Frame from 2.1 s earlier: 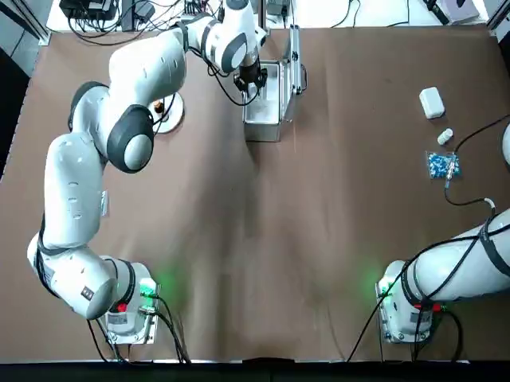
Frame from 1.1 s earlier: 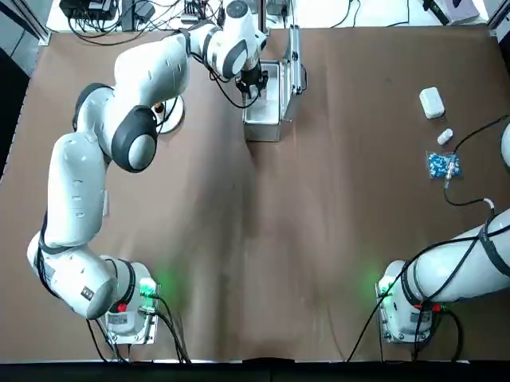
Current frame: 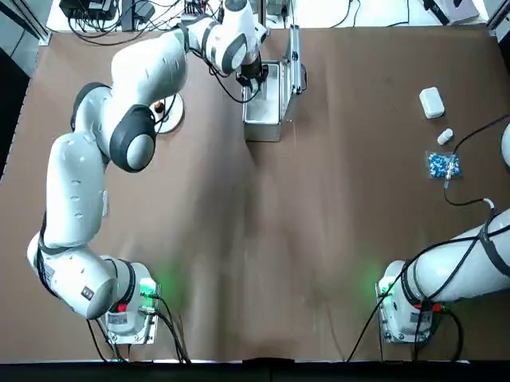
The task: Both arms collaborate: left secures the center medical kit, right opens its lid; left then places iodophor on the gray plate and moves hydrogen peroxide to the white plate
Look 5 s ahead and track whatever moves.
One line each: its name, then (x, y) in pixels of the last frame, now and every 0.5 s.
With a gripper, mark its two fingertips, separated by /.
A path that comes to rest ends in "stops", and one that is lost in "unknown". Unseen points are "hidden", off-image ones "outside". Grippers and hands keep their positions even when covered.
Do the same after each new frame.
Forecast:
small white hydrogen peroxide bottle: (253, 85) (250, 72) (237, 61) (216, 51) (189, 41) (162, 38) (134, 47) (121, 62) (113, 75) (104, 84) (95, 87)
left gripper: (249, 87)/(259, 84) (246, 73)/(256, 70) (232, 61)/(242, 58) (210, 52)/(220, 46) (183, 41)/(192, 35) (155, 37)/(163, 30) (129, 45)/(136, 37) (116, 59)/(122, 50) (108, 72)/(113, 62) (100, 81)/(103, 71) (91, 84)/(92, 75)

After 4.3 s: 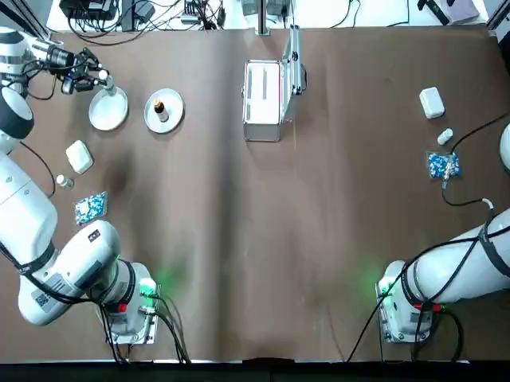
small white hydrogen peroxide bottle: (107, 83) (98, 86) (97, 91) (100, 97) (102, 104) stops
left gripper: (103, 80)/(106, 70) (94, 83)/(96, 74) (94, 89)/(95, 79) (98, 97)/(98, 86) (99, 101)/(98, 91) (100, 106)/(97, 90) (94, 99)/(92, 75) (109, 85)/(114, 60) (130, 71)/(143, 47) (140, 66)/(159, 48) (136, 52)/(160, 37)

